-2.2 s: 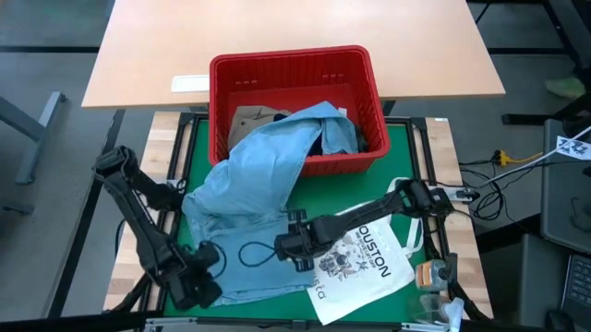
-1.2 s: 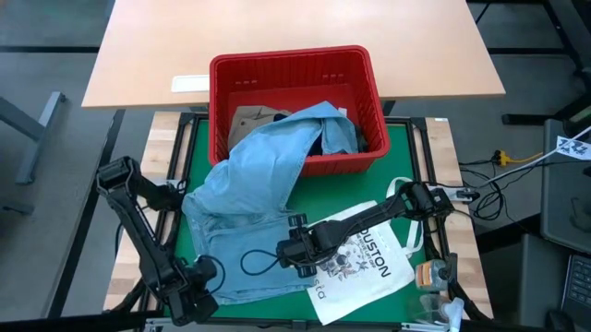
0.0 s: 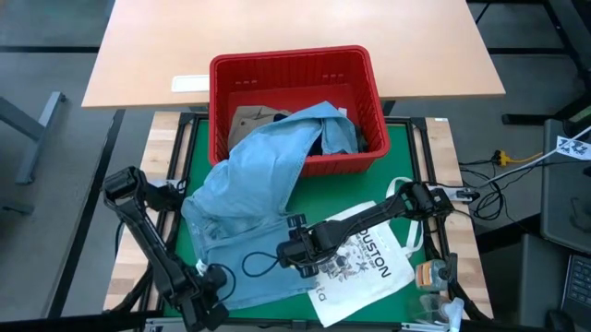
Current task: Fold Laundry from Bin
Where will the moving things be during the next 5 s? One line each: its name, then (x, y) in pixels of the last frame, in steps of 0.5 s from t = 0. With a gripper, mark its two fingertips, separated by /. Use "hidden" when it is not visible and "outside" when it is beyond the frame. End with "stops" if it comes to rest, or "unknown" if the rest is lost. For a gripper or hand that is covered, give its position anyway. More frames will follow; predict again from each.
robot's left gripper: (213, 303)/(213, 304) (212, 309)/(214, 311) (209, 317)/(213, 325) (234, 311)/(238, 317) (270, 266)/(274, 272) (277, 247)/(281, 254) (267, 245)/(271, 251) (268, 235)/(272, 242) (274, 210)/(278, 217) (277, 146)/(282, 154) (289, 132)/(292, 141)
robot's right gripper: (296, 252)/(294, 243) (300, 254)/(297, 244) (305, 252)/(302, 242) (314, 227)/(309, 218) (308, 142)/(309, 132) (334, 114)/(336, 106) (339, 121)/(342, 114) (339, 115)/(339, 114) (337, 102)/(337, 101) (322, 122)/(323, 122) (317, 139)/(317, 139)

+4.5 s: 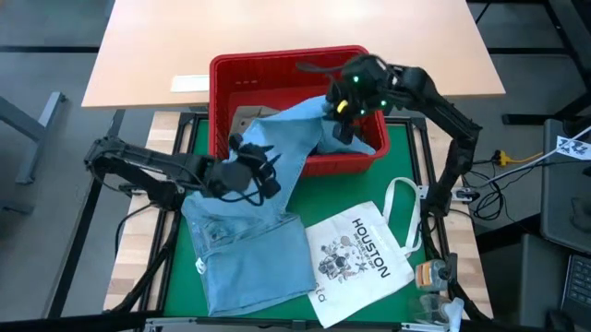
light blue jeans: (261, 211) (261, 213) (261, 216) (265, 223) (269, 230) (271, 235) (270, 232) (267, 228) (265, 223) (266, 222) (270, 220)
red plastic bin: (297, 110) (297, 110) (297, 110) (297, 110) (297, 110) (296, 111) (296, 110) (294, 103) (294, 92) stops
pile of khaki and dark clothes: (294, 134) (294, 134) (294, 134) (294, 134) (294, 134) (294, 134) (293, 134) (292, 127) (292, 113) stops
robot's left gripper: (277, 146)/(282, 154) (289, 132)/(292, 141) (293, 124)/(296, 131) (295, 141)/(295, 141) (297, 167)/(297, 168) (307, 211)/(307, 211) (306, 186)/(306, 186) (301, 160)/(301, 160) (298, 137)/(298, 137) (309, 149)/(309, 150) (314, 143)/(314, 147)
robot's right gripper: (322, 122)/(323, 122) (317, 139)/(317, 139) (311, 145)/(311, 145) (333, 144)/(333, 144) (351, 174)/(351, 174) (352, 205)/(352, 205) (348, 181)/(348, 180) (341, 157)/(342, 156) (338, 136)/(339, 135) (357, 157)/(357, 156) (373, 144)/(374, 143)

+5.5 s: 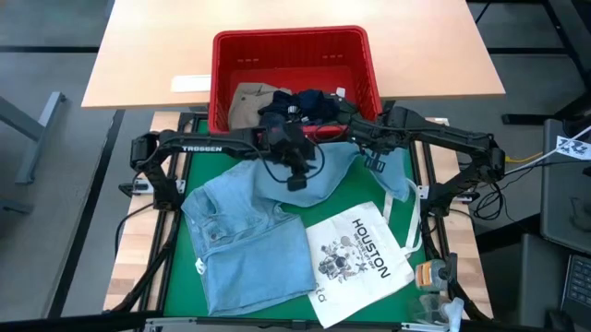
robot's left gripper: (316, 162)/(316, 169) (300, 180)/(300, 187) (295, 195)/(295, 202) (293, 200)/(293, 206) (294, 198)/(294, 205) (294, 200)/(294, 206) (294, 200)/(295, 206) (294, 200)/(295, 206) (294, 196)/(295, 202) (299, 192)/(301, 199) (306, 203)/(307, 209)
robot's right gripper: (380, 144)/(380, 143) (379, 145)/(380, 142) (374, 162)/(378, 153) (384, 154)/(387, 146) (399, 147)/(404, 141) (388, 148)/(391, 141) (383, 149)/(385, 142) (386, 154)/(386, 153) (391, 148)/(391, 147) (386, 142)/(386, 142) (367, 146)/(368, 146)

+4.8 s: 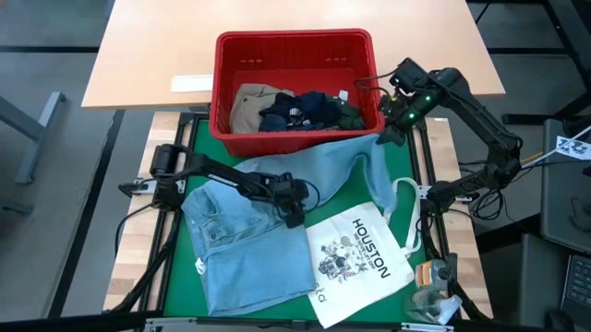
robot's left gripper: (303, 201)/(305, 207) (312, 200)/(312, 207) (324, 208)/(323, 216) (326, 199)/(323, 213) (333, 199)/(331, 210) (334, 202)/(334, 202) (334, 202)/(334, 202) (329, 194)/(329, 194) stops
robot's right gripper: (377, 145)/(377, 145) (352, 148)/(352, 148) (346, 149)/(347, 149) (346, 149)/(347, 149) (346, 149)/(347, 149) (346, 149)/(347, 149) (347, 148)/(348, 145) (367, 155)/(371, 148) (377, 165)/(380, 158) (379, 174)/(385, 171) (370, 191)/(374, 190)

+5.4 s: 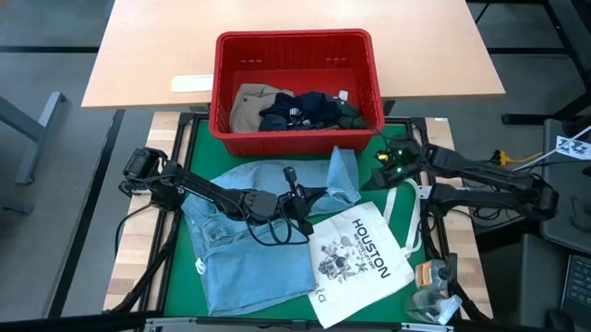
robot's left gripper: (327, 190)/(327, 190) (327, 190)/(327, 190) (327, 190)/(327, 190) (327, 190)/(327, 190) (330, 196)/(330, 196) (324, 201)/(324, 201) (299, 211)/(299, 211) (288, 214)/(289, 215) (282, 219)/(285, 224) (279, 228)/(283, 234) (281, 220)/(284, 226)
robot's right gripper: (361, 193)/(365, 193) (353, 200)/(357, 200) (348, 204)/(350, 204) (348, 188)/(348, 188) (345, 162)/(345, 162) (324, 167)/(324, 167) (304, 176)/(304, 176) (294, 177)/(294, 176) (290, 175)/(291, 175) (289, 175)/(291, 173) (288, 176)/(288, 170)

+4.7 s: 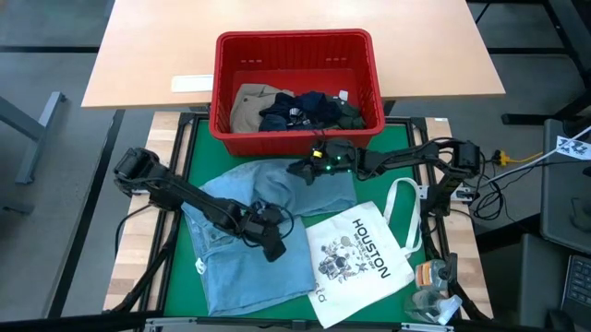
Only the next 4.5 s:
robot's left gripper: (279, 229)/(282, 235) (283, 206)/(286, 211) (284, 183)/(288, 188) (284, 173)/(286, 178) (284, 178)/(287, 182) (281, 178)/(284, 183) (277, 166)/(280, 170) (288, 173)/(291, 178) (300, 210)/(301, 216) (295, 215)/(297, 220)
robot's right gripper: (287, 171)/(290, 168) (295, 179)/(294, 173) (324, 214)/(326, 206) (347, 209)/(352, 200) (349, 200)/(355, 193) (353, 205)/(358, 196) (366, 205)/(368, 196) (366, 204)/(369, 195) (341, 205)/(345, 196) (346, 212)/(348, 203)

